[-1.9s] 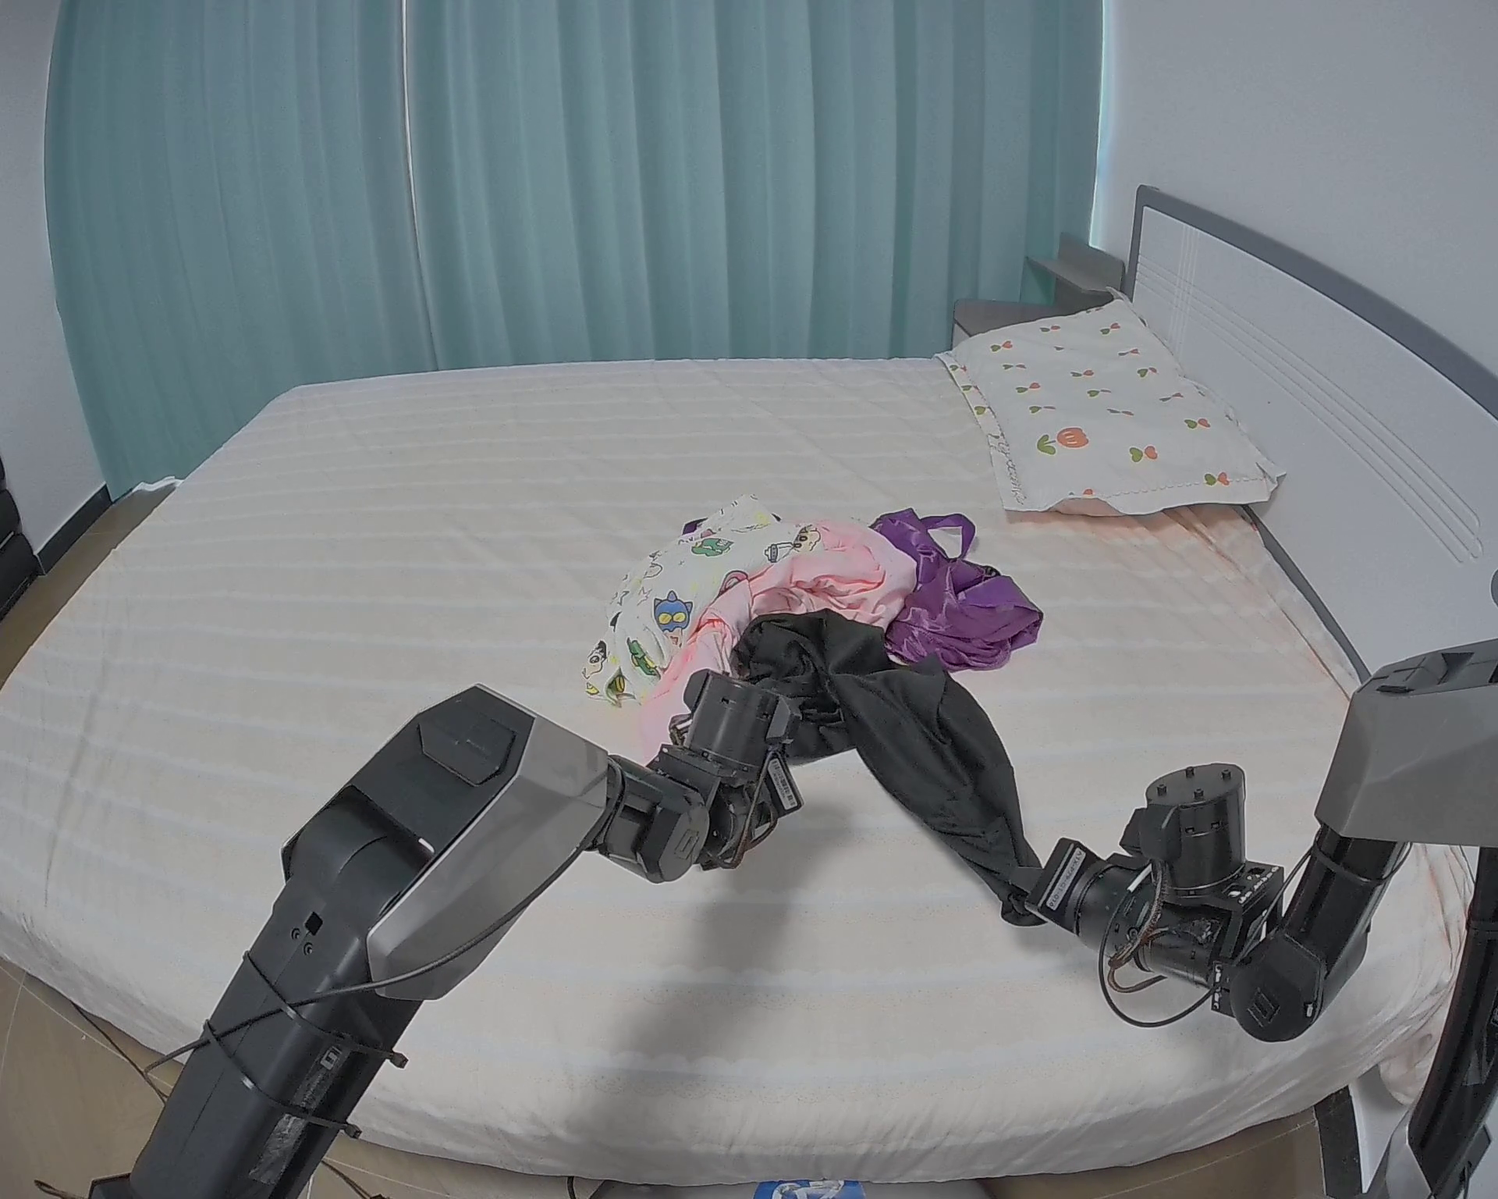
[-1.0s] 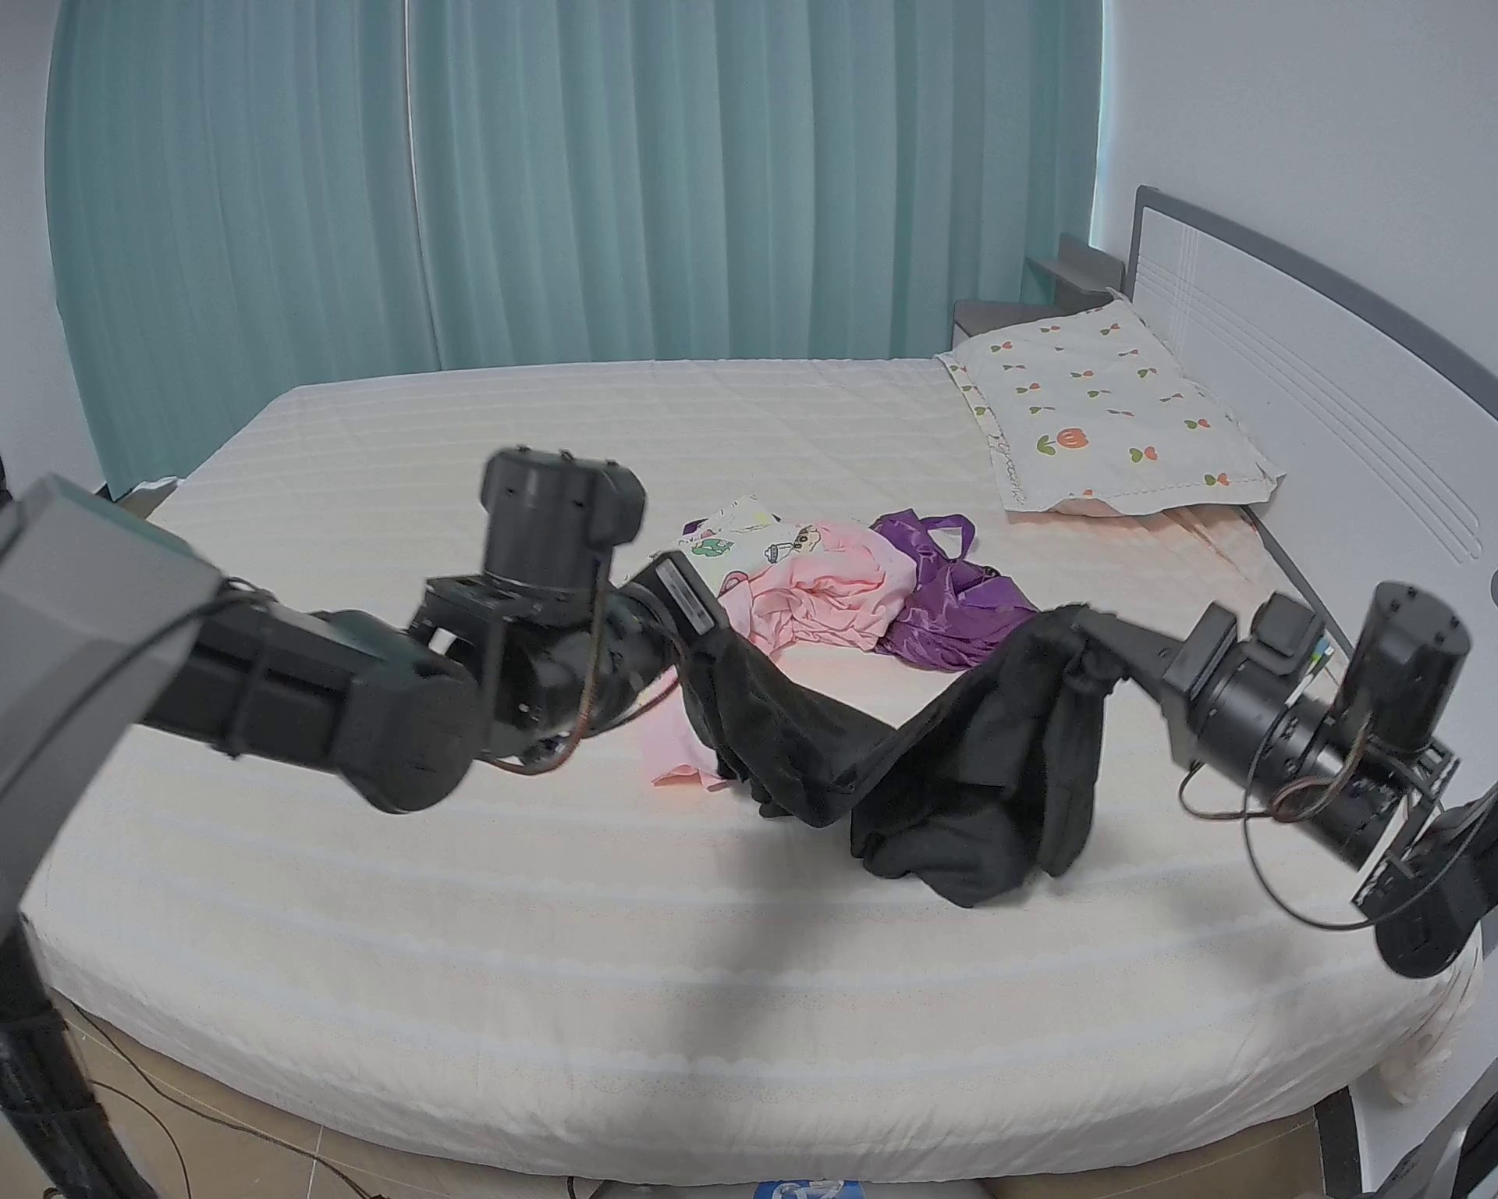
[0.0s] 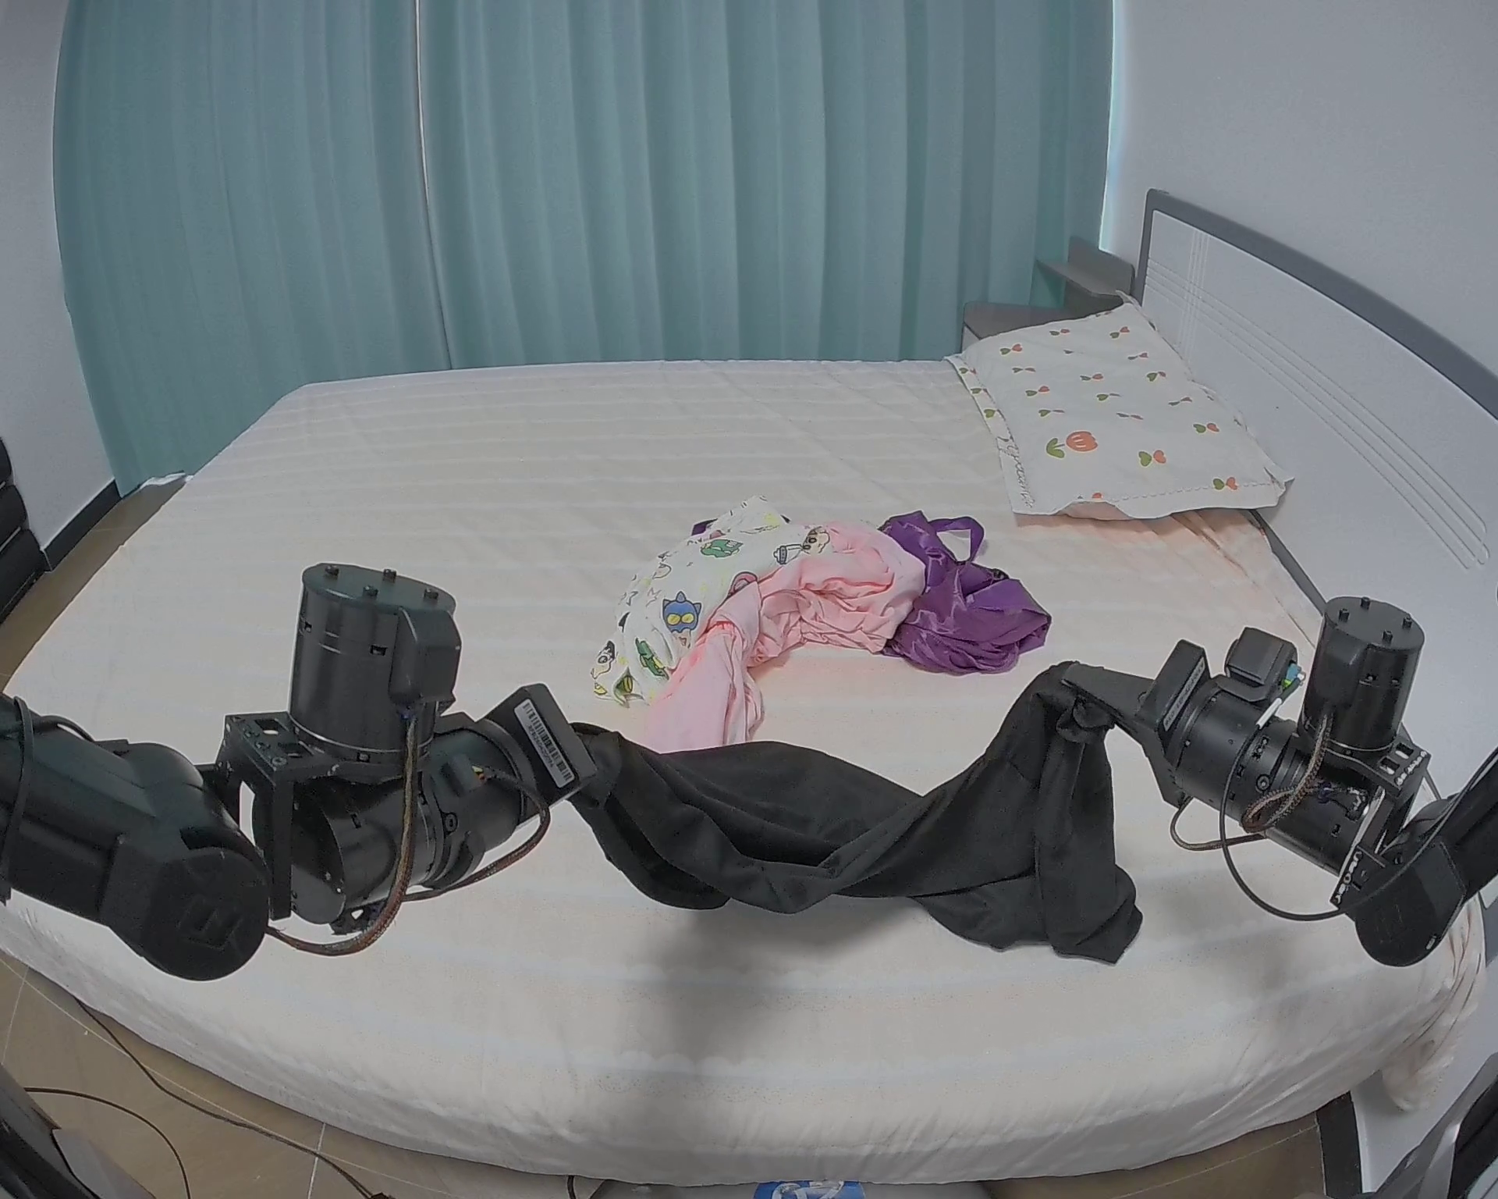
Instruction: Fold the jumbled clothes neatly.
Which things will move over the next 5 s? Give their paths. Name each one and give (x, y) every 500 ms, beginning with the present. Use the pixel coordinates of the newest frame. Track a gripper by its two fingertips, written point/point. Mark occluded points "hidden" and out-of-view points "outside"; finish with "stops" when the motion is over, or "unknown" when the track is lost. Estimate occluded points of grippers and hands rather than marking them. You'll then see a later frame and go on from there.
black T-shirt: (878, 829) (890, 815) (885, 810) (879, 810) (906, 818) (904, 818) (892, 812) (890, 827) (880, 816) (875, 778) (871, 735)
robot's left gripper: (574, 758)/(580, 753) (591, 778)/(598, 774) (575, 775)/(582, 770) (529, 750)/(536, 745) (532, 745)/(538, 740) (511, 729)/(517, 724) (497, 719)/(503, 714) (494, 735)/(500, 729) (495, 745)/(501, 740) (430, 556)/(435, 549) (414, 462)/(419, 454)
robot's right gripper: (1074, 672)/(1077, 677) (1071, 683)/(1073, 687) (1068, 676)/(1071, 681) (1059, 669)/(1062, 673) (982, 647)/(987, 652) (970, 638)/(973, 642) (967, 627)/(971, 632) (993, 651)/(996, 655) (1065, 671)/(1068, 677) (1295, 424)/(1292, 432) (1307, 181)/(1305, 190)

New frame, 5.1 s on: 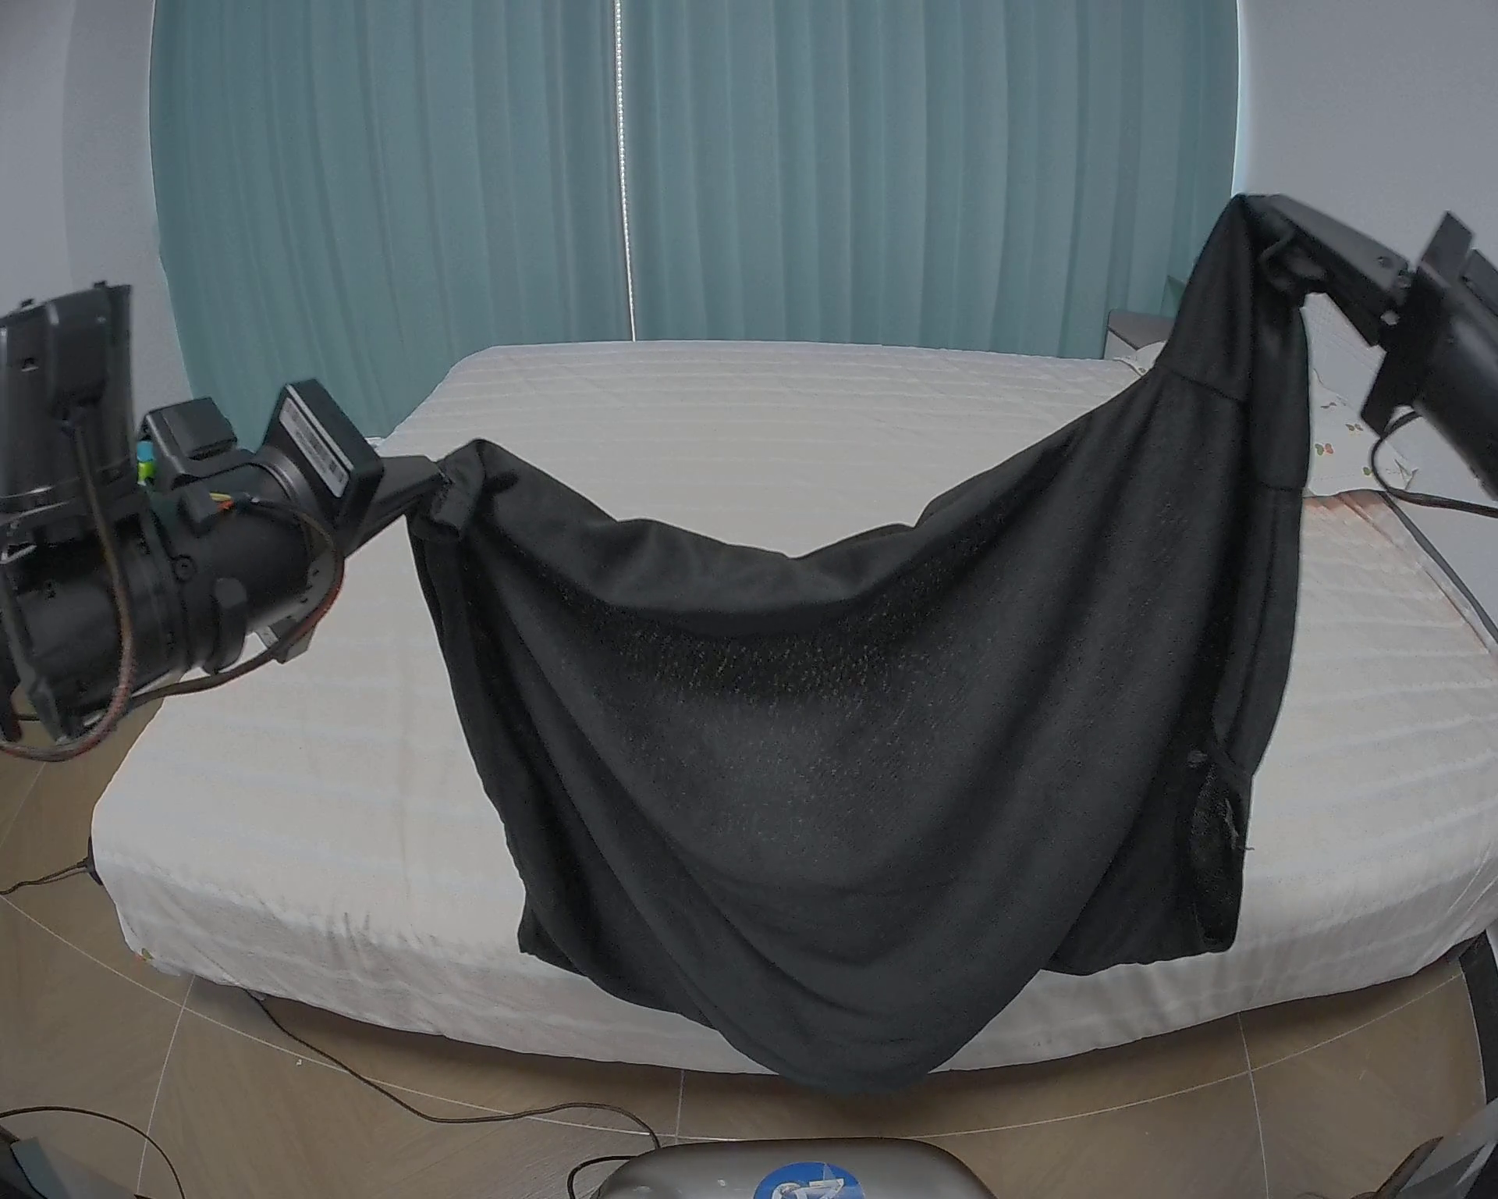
black T-shirt: (871, 726) (851, 808) (851, 877) (844, 909) (835, 933) (826, 958) (824, 962) (824, 962) (824, 962) (830, 960) (838, 957)
robot's left gripper: (440, 490)/(444, 482) (562, 583)/(567, 577) (584, 583)/(589, 577) (583, 629)/(587, 623) (546, 680)/(619, 600) (516, 736)/(593, 655) (498, 819)/(573, 725) (497, 812)/(568, 714) (498, 822)/(566, 723) (500, 827)/(565, 728) (499, 840)/(564, 744)
robot's right gripper: (1253, 213)/(1253, 221) (1095, 386)/(1097, 392) (1080, 430)/(1083, 436) (1065, 490)/(1068, 495) (1020, 529)/(1056, 579) (1031, 628)/(1096, 691) (979, 777)/(1067, 807) (975, 787)/(1046, 808) (1030, 800)/(1035, 801) (1132, 742)/(1136, 744) (1156, 730)/(1170, 740)

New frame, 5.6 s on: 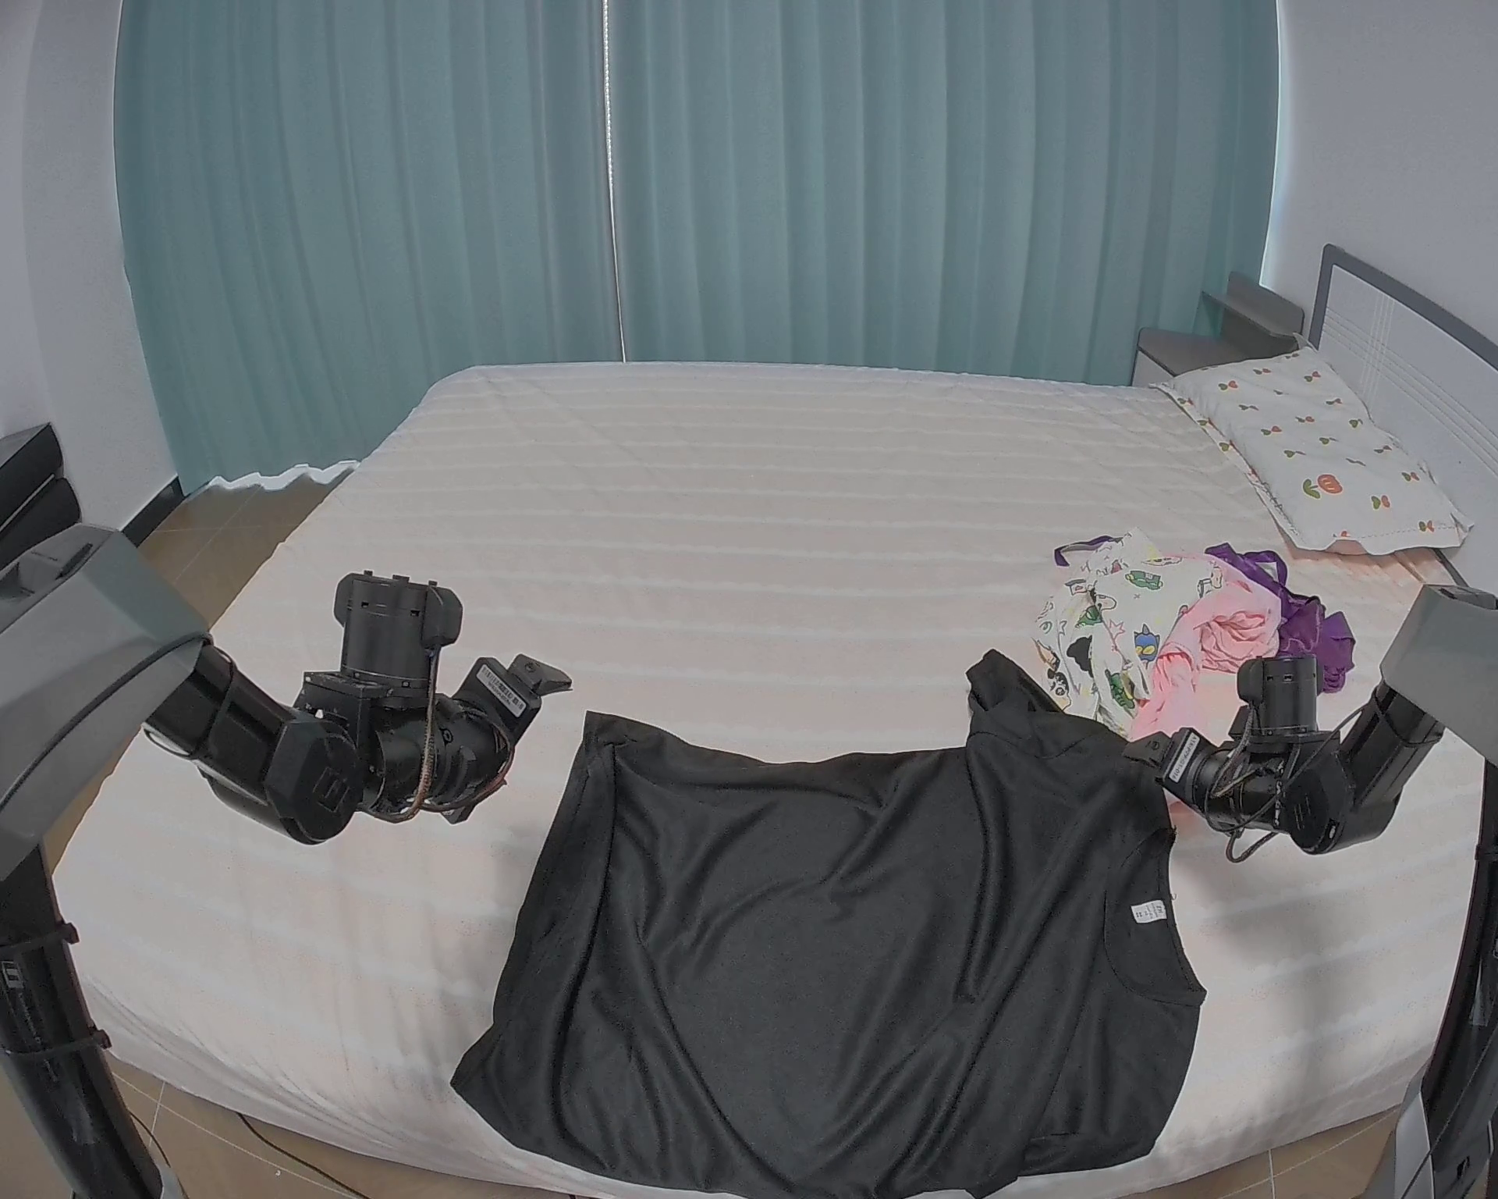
black T-shirt: (847, 953) (845, 935) (844, 917) stops
robot's left gripper: (504, 779)/(568, 688) (493, 868)/(563, 785) (486, 916)/(564, 840) (467, 960)/(557, 906) (492, 981)/(532, 959) (446, 1018)/(451, 1015) (398, 1006)/(448, 979) (436, 836)/(514, 765) (513, 798)/(584, 715) stops
robot's right gripper: (1131, 749)/(1196, 798) (1133, 773)/(1196, 826) (1139, 770)/(1201, 823) (1139, 768)/(1202, 822) (1139, 767)/(1201, 821) (1140, 773)/(1202, 827) (1140, 795)/(1202, 848) (1138, 818)/(1201, 869) (1123, 811)/(1186, 861) (1103, 817)/(1162, 862) (1149, 849)/(1152, 852)

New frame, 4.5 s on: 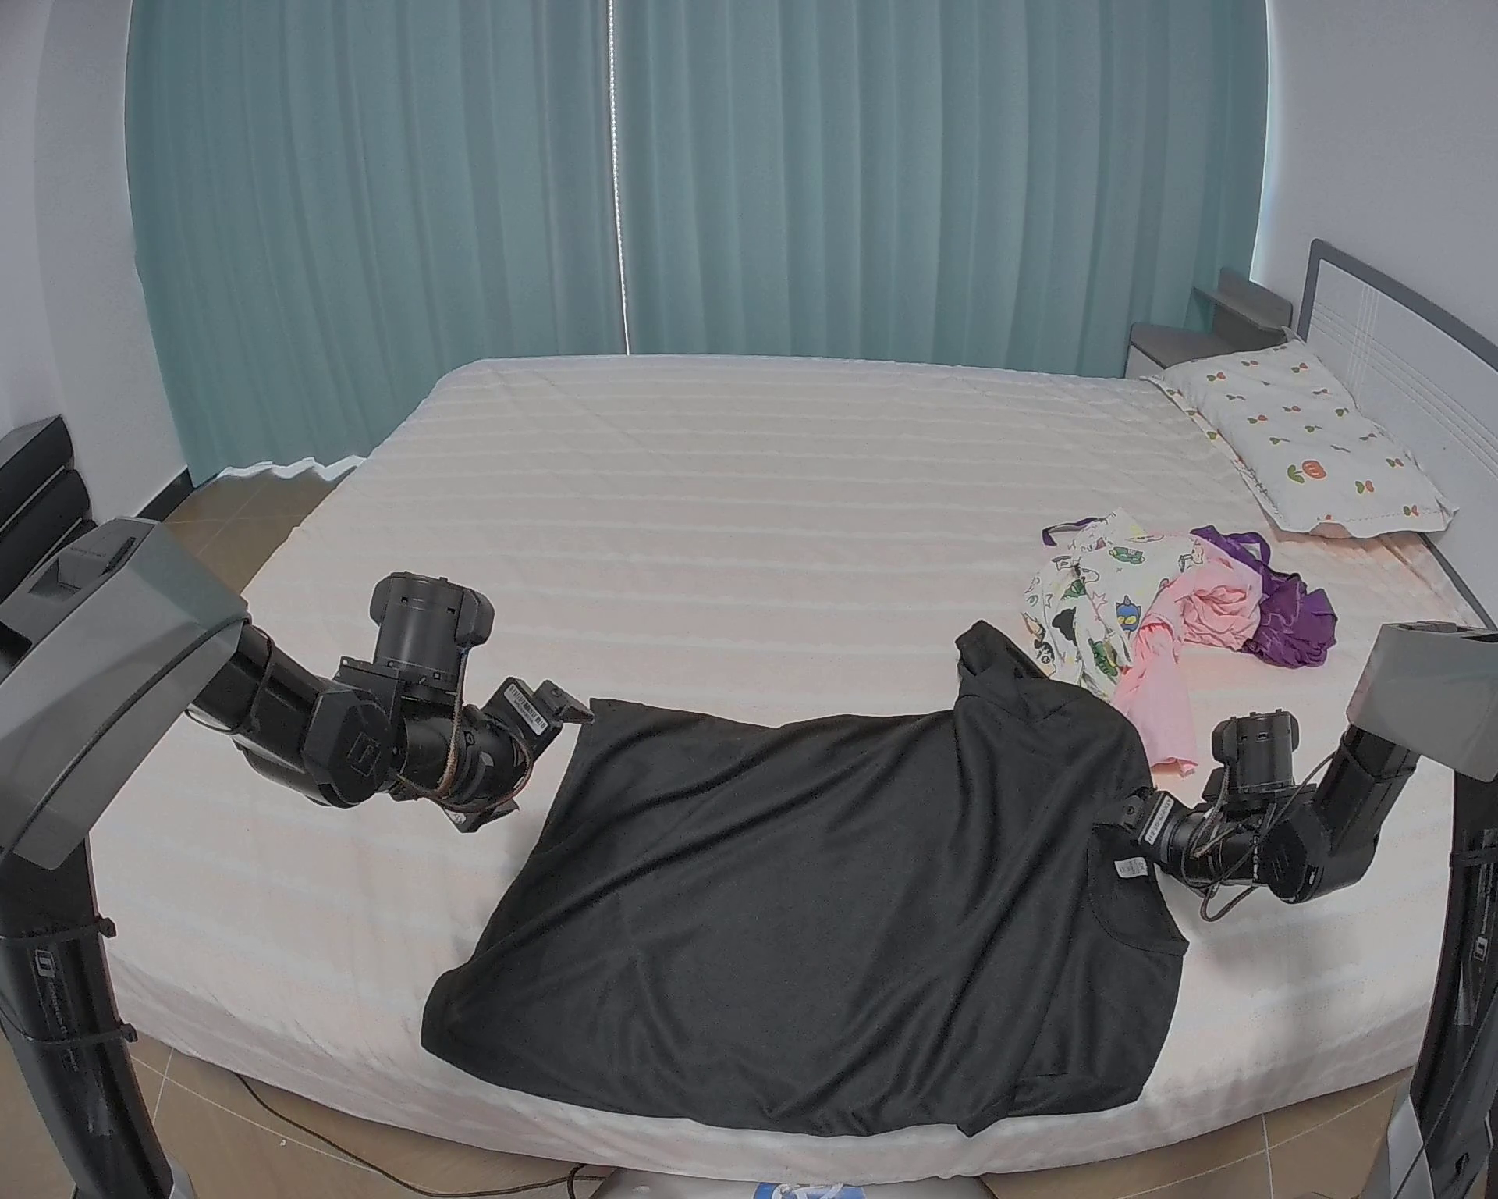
robot's left gripper: (517, 802)/(589, 719) (518, 795)/(590, 712) (536, 724)/(605, 643) (552, 710)/(623, 645) (569, 725)/(639, 664) (586, 727)/(657, 668) (580, 728)/(653, 673) (601, 714)/(613, 707) (537, 694)/(541, 691) (550, 722)/(621, 667) (578, 733)/(654, 686)
robot's right gripper: (1103, 817)/(1162, 862) (1149, 849)/(1152, 852) (1189, 830)/(1196, 836) (1150, 815)/(1212, 864) (1146, 816)/(1208, 865) (1141, 816)/(1204, 865) (1117, 816)/(1182, 864) (1116, 817)/(1181, 865) (1122, 803)/(1187, 853) stops

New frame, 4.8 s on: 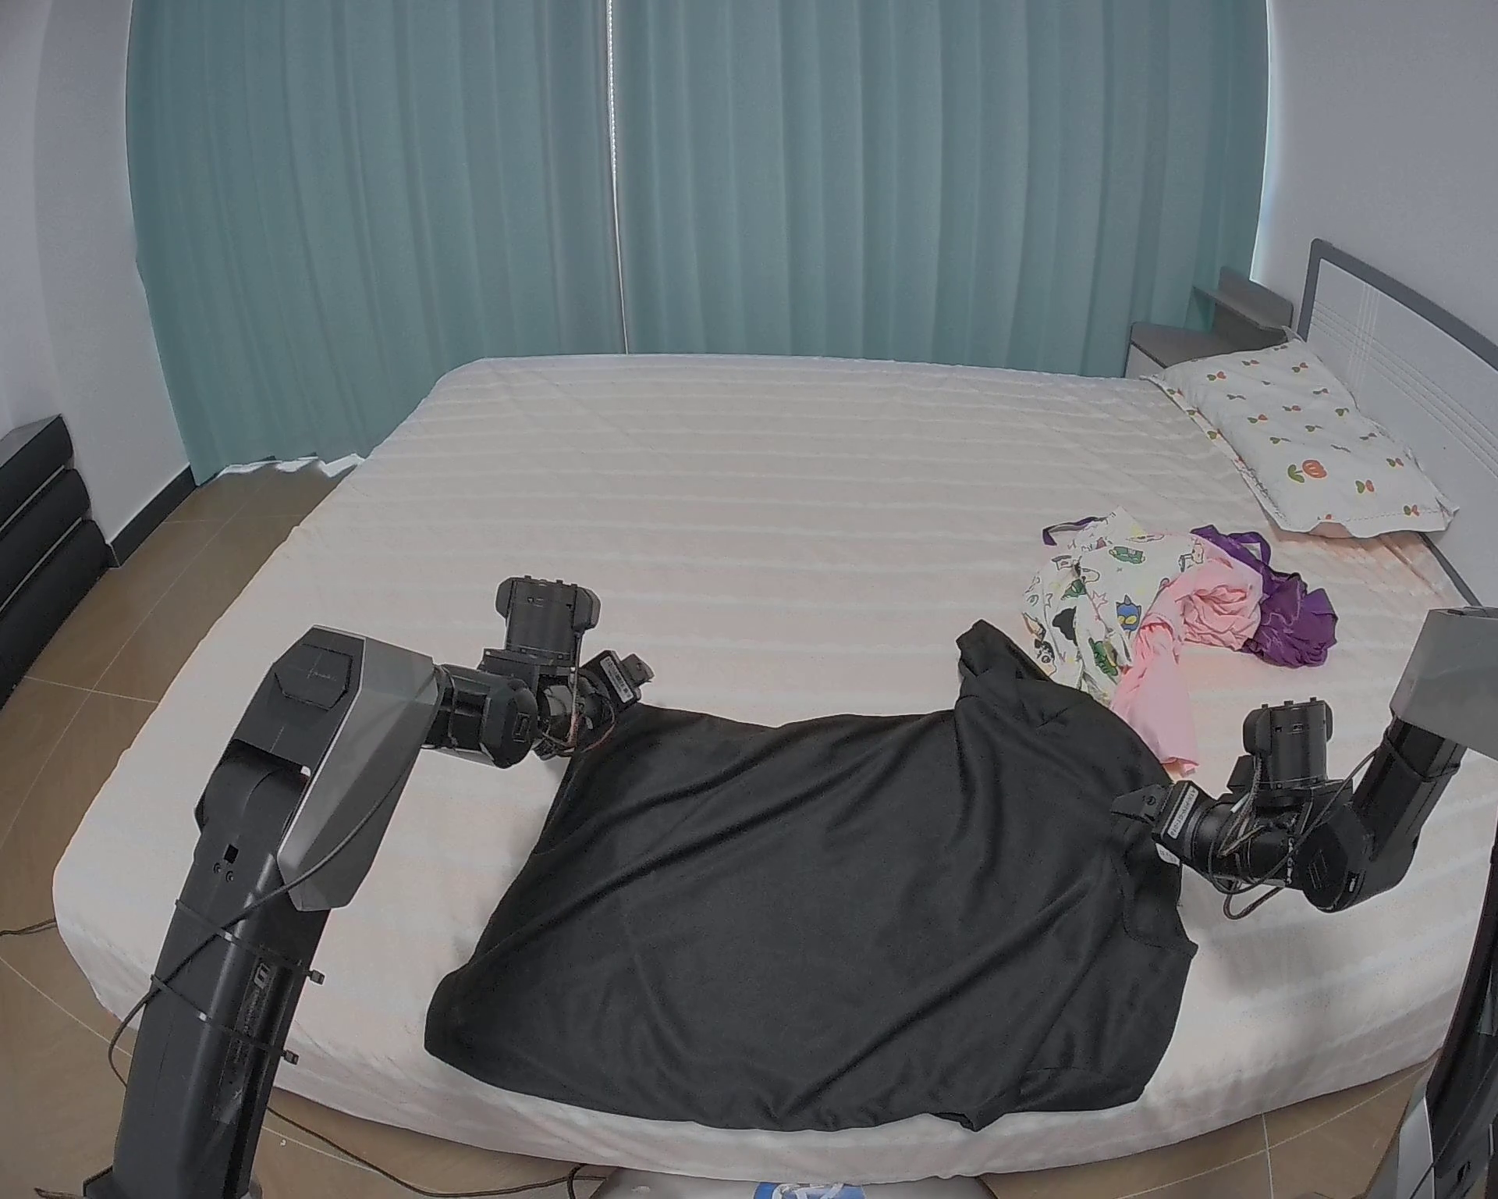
black T-shirt: (838, 909) (838, 911) (822, 906) (802, 899) (793, 900) (793, 902) (797, 888) (803, 848) (805, 852) stops
robot's left gripper: (577, 727)/(652, 678) (609, 719)/(618, 714) (534, 689)/(538, 686) (477, 672)/(481, 668) (484, 672)/(489, 669) (487, 682)/(492, 679) (487, 684)/(491, 681) (482, 642)/(486, 638) (502, 658)/(506, 654) (481, 696)/(552, 642) (457, 683)/(526, 615)
robot's right gripper: (1119, 803)/(1184, 852) (1120, 799)/(1185, 849) (1125, 775)/(1185, 832) (1105, 701)/(1163, 763) (1030, 678)/(1098, 728) (1004, 684)/(1074, 724) (1032, 712)/(1036, 714) (1085, 574)/(1089, 576) (1066, 600)/(1088, 616) (1048, 641)/(1114, 689) (1089, 705)/(1158, 761)

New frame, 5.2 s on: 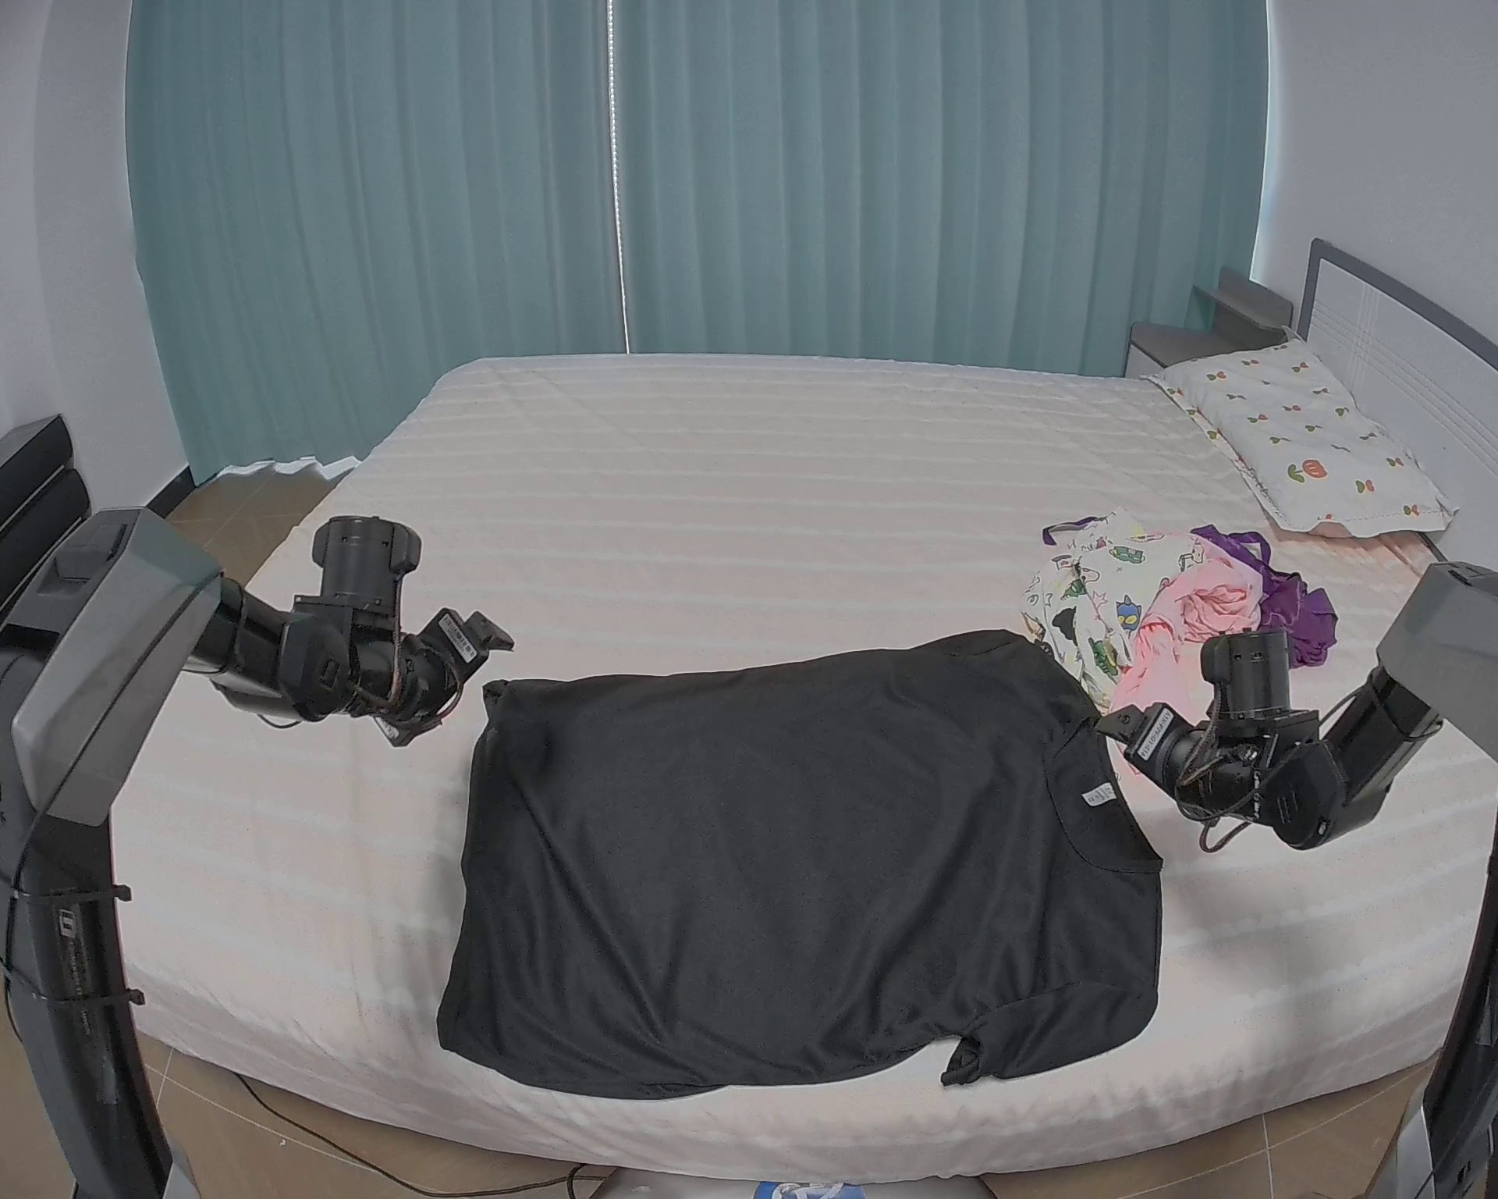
black T-shirt: (801, 862) (803, 834) (801, 804) (801, 799) (804, 795) (808, 789) (805, 783) (799, 778) (791, 761) stops
robot's left gripper: (440, 726)/(509, 654) (406, 897)/(478, 825) (424, 951)/(502, 885) (448, 970)/(533, 915) (481, 950)/(489, 944) (462, 890)/(466, 885) (461, 890)/(466, 886) (459, 852)/(463, 848) (443, 826)/(447, 821) stops
robot's right gripper: (1108, 726)/(1177, 785) (1139, 832)/(1206, 894) (1143, 878)/(1209, 938) (1137, 879)/(1203, 939) (1131, 891)/(1199, 949) (1086, 872)/(1156, 927) (1082, 875)/(1109, 895) (1097, 778)/(1101, 783) (1054, 734)/(1070, 750) (1038, 758)/(1106, 809) (1008, 836)/(1084, 861)

